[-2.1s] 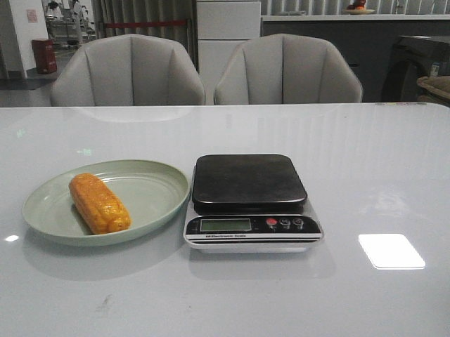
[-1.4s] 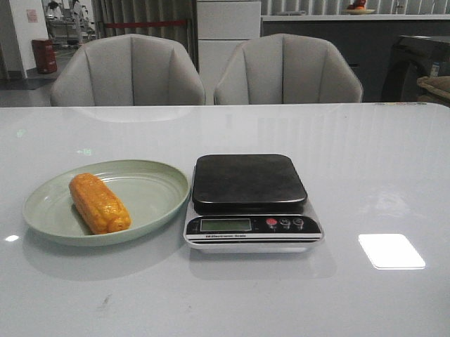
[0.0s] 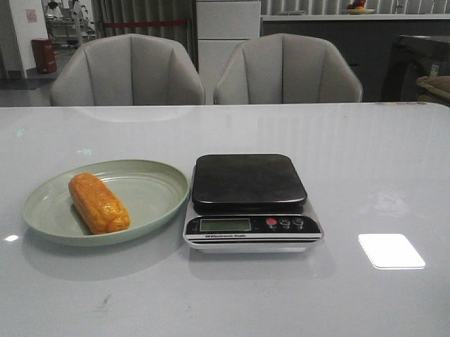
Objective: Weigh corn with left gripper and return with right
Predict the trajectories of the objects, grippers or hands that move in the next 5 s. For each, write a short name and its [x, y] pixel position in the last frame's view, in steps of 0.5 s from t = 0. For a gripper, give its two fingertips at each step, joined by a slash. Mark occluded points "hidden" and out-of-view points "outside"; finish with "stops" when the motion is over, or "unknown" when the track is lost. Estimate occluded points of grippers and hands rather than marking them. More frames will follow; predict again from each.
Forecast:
orange corn cob: [99, 204] [99, 204] [99, 204] [101, 204] [104, 205] [143, 187] [220, 154] [235, 173] stops
robot's left gripper: outside outside outside/[35, 141] [78, 185]/[121, 181] [100, 215]/[140, 212] [142, 178]/[164, 176] [228, 161]/[255, 155] [241, 166]/[277, 152] [183, 126]/[224, 121] outside/[27, 19] outside

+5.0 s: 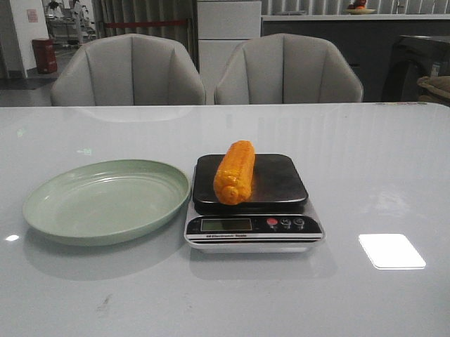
orange corn cob: [234, 173] [234, 173] [234, 173] [234, 173] [234, 173] [234, 173] [234, 173] [194, 177] [128, 184] [101, 200] [99, 203]
robot's right gripper: outside outside outside outside outside [271, 91]/[329, 105] [198, 146]/[250, 155] [207, 190]/[245, 195] [95, 192]/[137, 198] [78, 199]/[133, 207] [153, 88]/[208, 93]

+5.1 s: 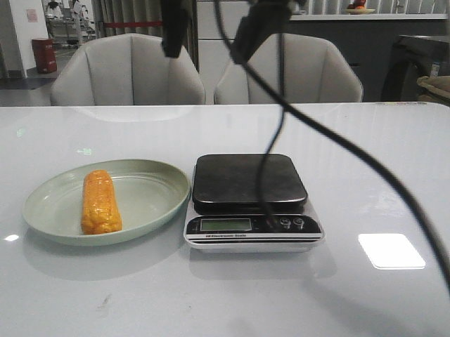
robot's right gripper: [174, 65]/[229, 71] [289, 21]/[349, 29] outside outside outside outside outside outside outside outside outside

